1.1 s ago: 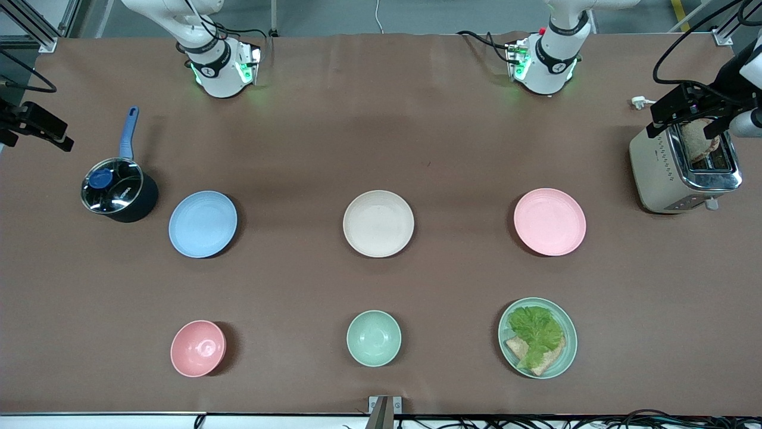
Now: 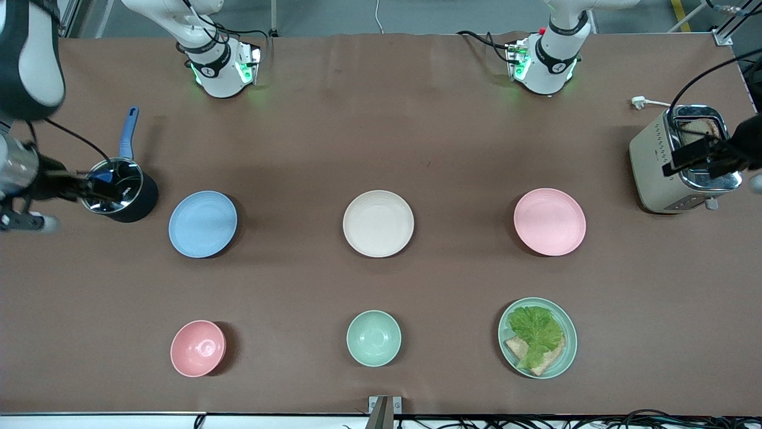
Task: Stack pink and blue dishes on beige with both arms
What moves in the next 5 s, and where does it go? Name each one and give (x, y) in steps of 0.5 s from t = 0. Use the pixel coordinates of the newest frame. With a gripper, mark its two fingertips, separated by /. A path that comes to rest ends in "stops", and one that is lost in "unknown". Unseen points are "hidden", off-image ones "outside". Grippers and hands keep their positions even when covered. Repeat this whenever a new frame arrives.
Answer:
blue plate: (202, 224) (202, 224) (202, 224) (203, 224) (205, 224) (181, 222) (200, 220) (225, 219) (250, 218) (271, 218) (326, 217)
pink plate: (550, 222) (550, 222) (550, 222) (550, 222) (550, 222) (549, 228) (494, 223) (430, 216) (380, 213) (379, 221) (379, 223)
robot's left gripper: (665, 172)/(706, 174) (625, 202)/(655, 209) (585, 221)/(605, 226) (571, 222)/(586, 227) (572, 224)/(581, 227) (580, 234)/(582, 234) (518, 220)/(519, 220) (432, 203)/(433, 204) (410, 214)/(412, 214) (406, 221)/(413, 223) (427, 207)/(459, 212)
robot's right gripper: (80, 199)/(121, 200) (121, 225)/(148, 222) (163, 231)/(180, 228) (172, 228)/(182, 226) (176, 226)/(178, 225) (151, 222)/(152, 222) (149, 214)/(151, 214) (199, 211)/(201, 211) (207, 210)/(209, 211) (225, 210)/(227, 211) (290, 210)/(292, 211)

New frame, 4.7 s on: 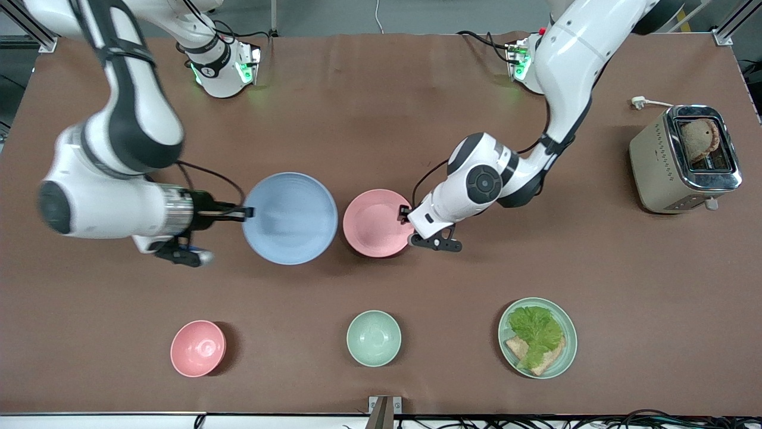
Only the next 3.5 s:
blue plate: (290, 218) (349, 216) (383, 215) stops
robot's left gripper: (402, 221)/(420, 224) (483, 202)/(521, 204) (598, 186)/(646, 183) (658, 149)/(709, 150) (673, 132)/(727, 133) (670, 129)/(723, 128) (673, 138)/(727, 136) (668, 136)/(722, 136)
robot's right gripper: (250, 211)/(252, 211) (318, 209)/(319, 209) (352, 207)/(353, 207) (353, 204)/(356, 204) (336, 211)/(355, 214) (241, 204)/(278, 207) (87, 192)/(128, 200) (33, 157)/(76, 168)

